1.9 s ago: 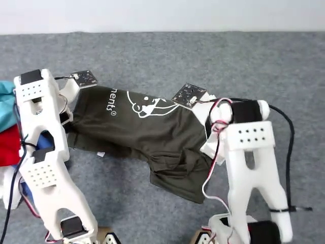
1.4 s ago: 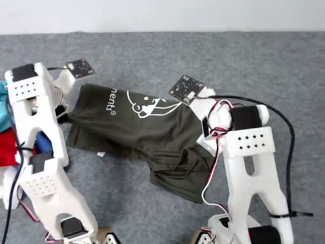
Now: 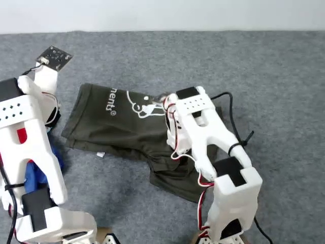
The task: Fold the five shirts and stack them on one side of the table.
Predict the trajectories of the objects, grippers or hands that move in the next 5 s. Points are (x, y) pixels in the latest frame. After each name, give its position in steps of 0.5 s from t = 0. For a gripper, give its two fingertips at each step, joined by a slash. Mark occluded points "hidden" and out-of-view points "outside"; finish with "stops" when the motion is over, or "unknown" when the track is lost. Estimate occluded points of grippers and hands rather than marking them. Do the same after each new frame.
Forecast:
left gripper: (48, 126)/(58, 116) (48, 126)/(59, 116) (48, 126)/(59, 116) (48, 126)/(59, 116) (56, 122)/(69, 114) (81, 107)/(93, 106) (79, 102)/(91, 100) (76, 97)/(88, 94) (74, 91)/(85, 87) (111, 116)/(121, 119) (149, 141)/(157, 150)
right gripper: (180, 154)/(189, 149) (183, 164)/(191, 160) (190, 171)/(197, 168) (197, 175)/(203, 172) (194, 154)/(204, 147) (206, 116)/(219, 112) (205, 111)/(219, 107) (205, 106)/(219, 102) (204, 102)/(218, 98) (244, 109)/(258, 107) (284, 117)/(297, 117)

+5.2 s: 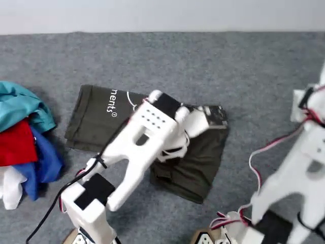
dark green printed shirt: (152, 136) (152, 136) (152, 136) (151, 136) (151, 137) (150, 136) (150, 135) (149, 134) (146, 128) (145, 125) (145, 125)
left gripper: (164, 151)/(172, 163) (160, 160)/(166, 172) (156, 166)/(159, 172) (152, 170)/(155, 174) (159, 175)/(163, 184) (168, 177)/(176, 191) (173, 176)/(186, 191) (178, 175)/(196, 192) (178, 149)/(191, 160) (178, 131)/(186, 137) (179, 127)/(188, 137)
right gripper: (300, 120)/(313, 121) (294, 150)/(307, 154) (292, 155)/(305, 159) stops

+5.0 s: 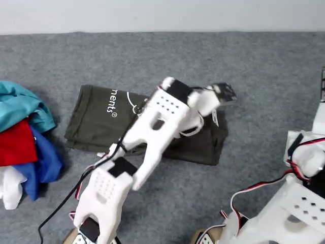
dark green printed shirt: (145, 125) (145, 125) (145, 125) (145, 125) (145, 125) (145, 125) (144, 125) (145, 125) (166, 128) (179, 130) (182, 131)
left gripper: (179, 127)/(188, 137) (158, 136)/(165, 143) (151, 140)/(156, 145) (137, 122)/(146, 127) (84, 114)/(99, 116) (74, 117)/(91, 119) (77, 119)/(82, 119) (86, 109)/(90, 109) (144, 114)/(148, 116) (190, 122)/(193, 125) (191, 122)/(202, 133)
right gripper: (292, 156)/(305, 160) (292, 156)/(305, 160) (292, 156)/(305, 160) (292, 156)/(305, 160) (292, 156)/(305, 160) (290, 158)/(302, 162) (288, 161)/(301, 165) (288, 161)/(301, 165) (288, 161)/(301, 165) (288, 161)/(301, 165) (286, 162)/(299, 166)

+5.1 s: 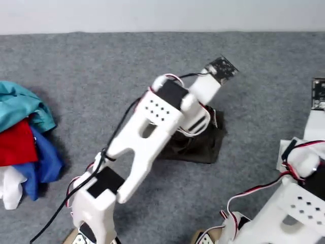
dark green printed shirt: (182, 132) (182, 132) (182, 132) (182, 132) (182, 134) (181, 139) (181, 139) (181, 139) (181, 139) (183, 136) (184, 133)
left gripper: (189, 121)/(202, 134) (122, 112)/(139, 118) (57, 134)/(75, 134) (16, 148)/(32, 145) (4, 152)/(19, 148) stops
right gripper: (286, 163)/(299, 167) (242, 134)/(258, 134) (208, 119)/(224, 117) (182, 127)/(195, 123) (194, 144)/(204, 138) (214, 133)/(225, 127) (205, 117)/(218, 114) (215, 120)/(226, 119) (221, 123)/(228, 123) (223, 117)/(227, 117) (221, 109)/(227, 109)

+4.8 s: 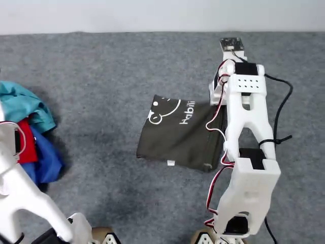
right gripper: (223, 109)/(227, 109) (218, 109)/(227, 108) (214, 112)/(227, 111) (211, 124)/(223, 122) (199, 123)/(211, 120) (155, 146)/(165, 141) (156, 131)/(165, 126) (157, 115)/(165, 110) (157, 112)/(166, 107) (188, 111)/(199, 106) (211, 114)/(223, 110)

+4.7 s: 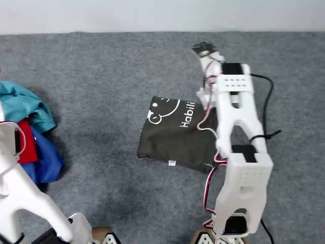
dark green printed shirt: (184, 134) (184, 135) (184, 136) (185, 136) (184, 135) (196, 136) (210, 134) (217, 120) (220, 115) stops
left gripper: (4, 152)/(19, 148) (5, 154)/(20, 150) (6, 155)/(21, 151) (21, 161)/(34, 159) (24, 163)/(37, 161) stops
right gripper: (209, 111)/(221, 107) (212, 117)/(224, 112) (214, 123)/(226, 118) (210, 126)/(224, 125) (205, 130)/(213, 129) (217, 128)/(223, 128) (231, 123)/(236, 123) (234, 110)/(238, 108) (235, 101)/(244, 98) (233, 101)/(246, 102) (225, 106)/(238, 111)

